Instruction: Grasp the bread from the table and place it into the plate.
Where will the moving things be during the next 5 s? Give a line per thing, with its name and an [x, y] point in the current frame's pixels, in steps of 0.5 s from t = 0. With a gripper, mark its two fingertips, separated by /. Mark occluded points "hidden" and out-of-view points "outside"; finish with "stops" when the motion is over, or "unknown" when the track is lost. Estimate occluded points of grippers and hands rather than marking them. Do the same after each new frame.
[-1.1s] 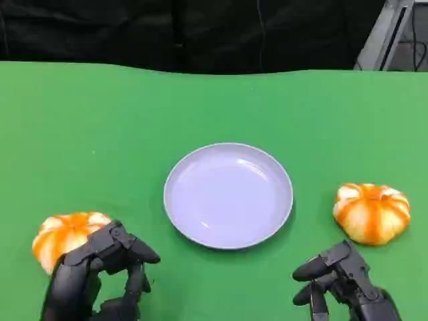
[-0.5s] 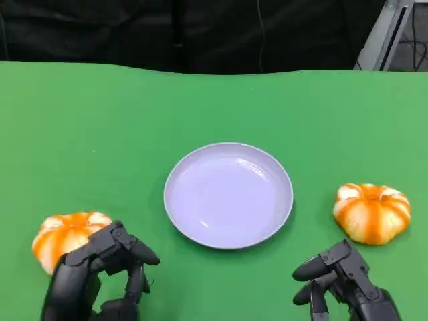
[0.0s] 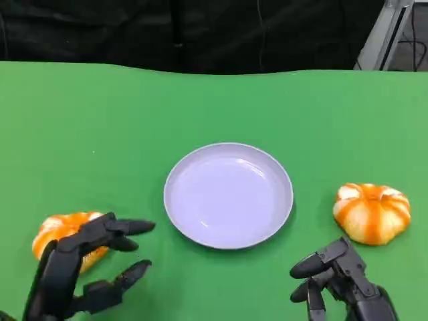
orange striped bread bun: [74, 243] [74, 243] [74, 243] [75, 241] [87, 231] [100, 221] [137, 197] [177, 178] [208, 190] [232, 201] [231, 203]
left robot hand: [150, 262]/[155, 225] [121, 259]/[126, 194] [106, 266]/[115, 211] [97, 263]/[109, 219] [112, 250]/[121, 214] [127, 236]/[133, 210] [162, 213]/[170, 188] [196, 195]/[210, 166] [211, 209]/[238, 162] [222, 220]/[259, 157] [209, 221]/[251, 157]
right robot hand: [291, 300]/[290, 274] [286, 300]/[284, 273] [284, 301]/[282, 274] [286, 300]/[284, 273] [284, 302]/[283, 275] [283, 304]/[282, 276] [281, 304]/[280, 277] [278, 304]/[278, 276] [280, 304]/[279, 276] [281, 304]/[281, 276] [282, 301]/[282, 275]

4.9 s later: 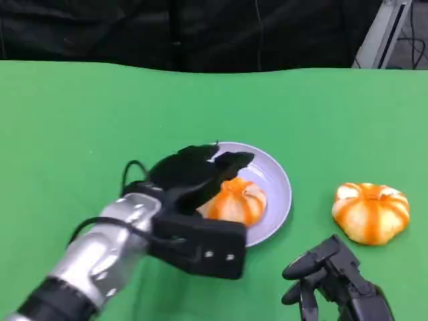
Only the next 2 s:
left robot hand: [213, 221]/[254, 156] [194, 221]/[240, 160] [179, 233]/[186, 173] [145, 270]/[154, 236] [144, 286]/[155, 249]
right robot hand: [282, 302]/[282, 275] [280, 299]/[281, 274] [283, 300]/[283, 274] [290, 300]/[290, 274] [296, 300]/[296, 276]

